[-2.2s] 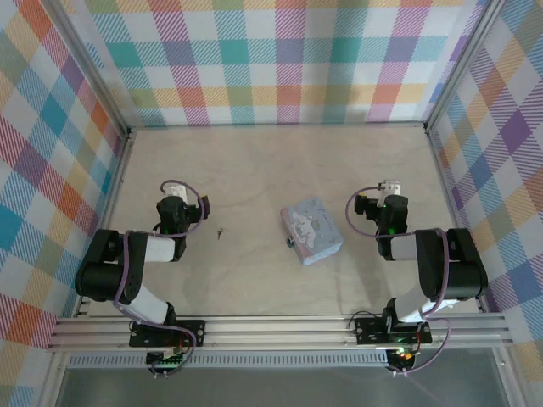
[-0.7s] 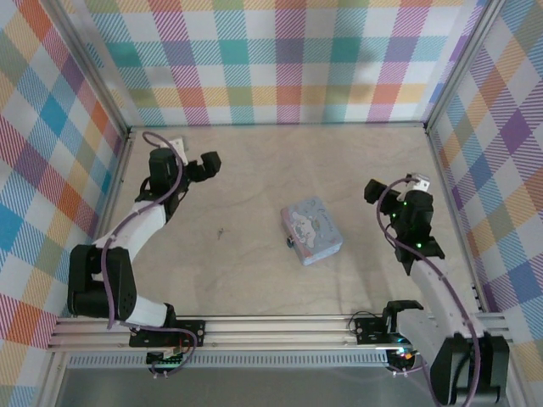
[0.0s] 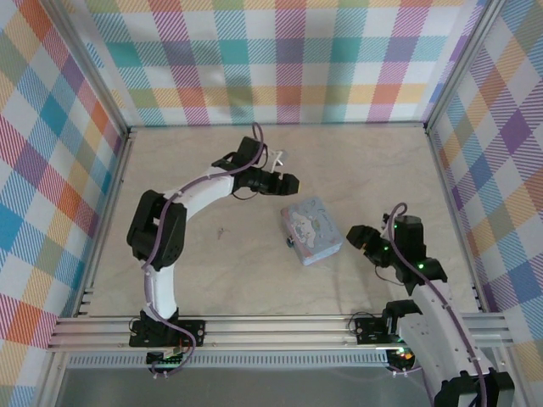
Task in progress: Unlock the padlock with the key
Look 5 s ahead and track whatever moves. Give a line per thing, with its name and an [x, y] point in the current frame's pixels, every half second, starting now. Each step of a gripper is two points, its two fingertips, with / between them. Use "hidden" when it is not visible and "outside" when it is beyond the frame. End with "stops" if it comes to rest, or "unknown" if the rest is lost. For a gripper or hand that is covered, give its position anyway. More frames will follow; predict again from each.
light blue tin box with cartoon lid: [311, 231] [304, 227] [297, 223] [290, 206] [287, 198] stops
small blue padlock: [290, 242] [291, 243] [291, 244] [288, 227] [286, 219] stops
robot's left gripper: [284, 189]/[298, 189] [288, 207]/[300, 208] [271, 220]/[283, 221] [260, 207]/[275, 206] [254, 200]/[272, 195] [217, 191]/[243, 183] [210, 213]/[227, 205] [217, 223]/[231, 219] [216, 228]/[230, 226] [220, 231]/[228, 230] [223, 230]/[224, 230]
robot's right gripper: [348, 234]/[359, 244] [327, 245]/[338, 254] [318, 217]/[328, 226] [304, 190]/[314, 197] [300, 182]/[315, 190] [308, 176]/[327, 183] [304, 204]/[318, 206] [298, 223]/[314, 223] stops

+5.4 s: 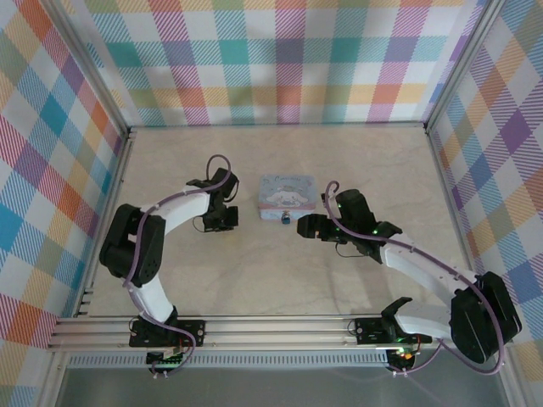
small metal key: [221, 231] [242, 215] [263, 199] [265, 201] [267, 202] [269, 203] stops
robot's left gripper: [228, 229]/[228, 229] [244, 208]/[245, 208] [261, 199]/[261, 199] [264, 202]/[264, 202] [266, 204]/[266, 204] [266, 205]/[267, 204] [256, 200]/[263, 198] [264, 205]/[266, 205] [269, 206]/[269, 206] stops
robot's right gripper: [297, 226]/[313, 228] [292, 222]/[303, 222] [280, 206]/[286, 207] [269, 193]/[275, 193] [265, 194]/[270, 194] stops

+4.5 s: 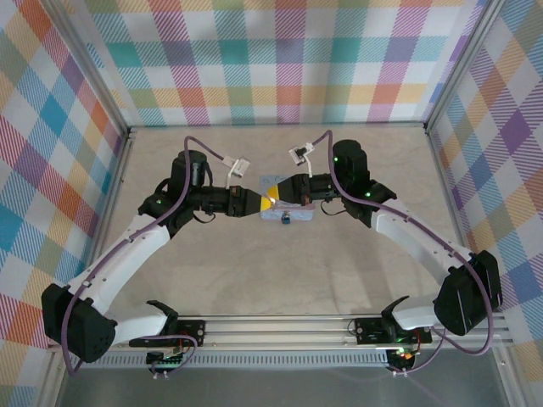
small metal key: [273, 203] [273, 203] [275, 200] [275, 201] [274, 201] [274, 201] [278, 197] [285, 192] hidden hidden hidden
robot's left gripper: [269, 205]/[271, 205] [269, 202]/[271, 202] [271, 201]/[273, 201] [272, 201]/[273, 201] [272, 199]/[272, 199] [272, 199]/[272, 199] [257, 190]/[263, 188] [259, 185]/[270, 177] [265, 191]/[277, 181] [267, 186]/[275, 179] [268, 183]/[269, 183]
robot's right gripper: [269, 193]/[269, 193] [269, 192]/[269, 192] [268, 191]/[269, 191] [269, 191]/[271, 190] [274, 197]/[276, 196] [273, 195]/[274, 195] [287, 190]/[287, 190] [286, 191]/[287, 191] [282, 186]/[283, 186] [272, 191]/[272, 190] [269, 189]/[269, 188]

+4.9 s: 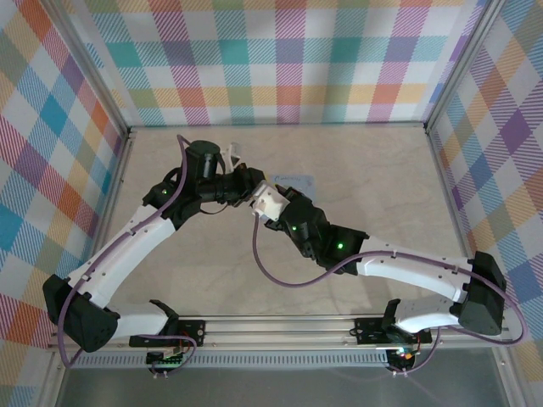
robot's left gripper: [268, 185]/[270, 183] [266, 183]/[266, 183] [264, 181]/[265, 181] [269, 178]/[269, 178] [272, 176]/[272, 176] [272, 176]/[272, 176] [273, 176]/[273, 176] [270, 173]/[270, 173] [269, 172]/[270, 172] [262, 175]/[269, 173] [246, 197]/[260, 193]
robot's right gripper: [269, 189]/[270, 188] [267, 197]/[277, 186] [291, 185]/[311, 177] [284, 187]/[291, 188] [281, 178]/[283, 178] [280, 178]/[280, 178] [276, 174]/[276, 175] [273, 176]/[273, 177] [273, 177]/[273, 177] [275, 179]/[275, 179] [299, 183]/[299, 183]

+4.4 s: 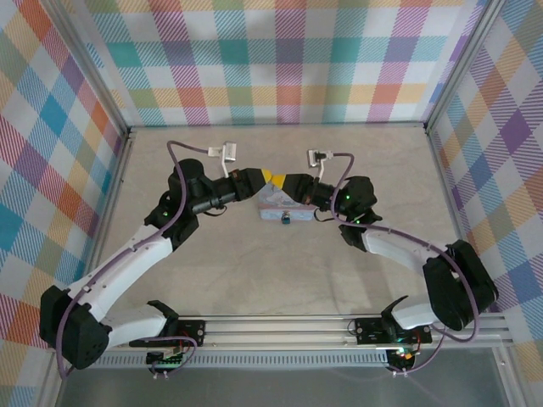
robot's left gripper: [267, 174]/[269, 173] [248, 190]/[261, 186] [246, 215]/[261, 210] [258, 225]/[272, 219] [265, 217]/[279, 211] [256, 201]/[269, 194] [260, 218]/[280, 216] [270, 215]/[288, 217] [280, 215]/[294, 218] [285, 219]/[299, 224] [284, 219]/[299, 225]
robot's right gripper: [274, 178]/[274, 178] [293, 182]/[293, 182] [312, 189]/[312, 189] [321, 186]/[322, 186] [326, 179]/[326, 179] [323, 163]/[323, 163] [310, 157]/[311, 157] [300, 162]/[300, 162] [296, 165]/[297, 165] stops

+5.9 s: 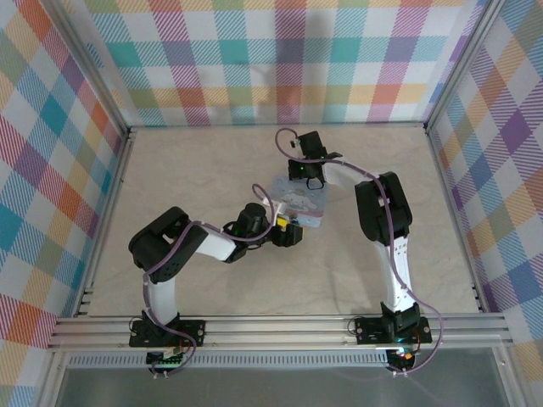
light blue tin box with cartoon lid: [299, 202] [303, 202] [307, 202] [307, 202] [307, 202] [308, 203] [309, 204] [308, 205] [306, 205] [303, 204] [301, 201]
robot's left gripper: [287, 223]/[303, 230] [288, 222]/[306, 229] [302, 225]/[315, 233] [296, 228]/[311, 236] [287, 224]/[304, 231] [289, 222]/[307, 229] [291, 222]/[309, 230] [291, 220]/[309, 228] [291, 223]/[308, 232] stops
robot's right gripper: [292, 169]/[293, 169] [293, 168]/[293, 168] [292, 169]/[293, 169] [298, 166]/[298, 166] [331, 161]/[332, 161] [337, 179]/[338, 179] [328, 180]/[328, 180] [336, 178]/[337, 178] [352, 196]/[353, 196] [338, 198]/[339, 198] [333, 194]/[334, 194]

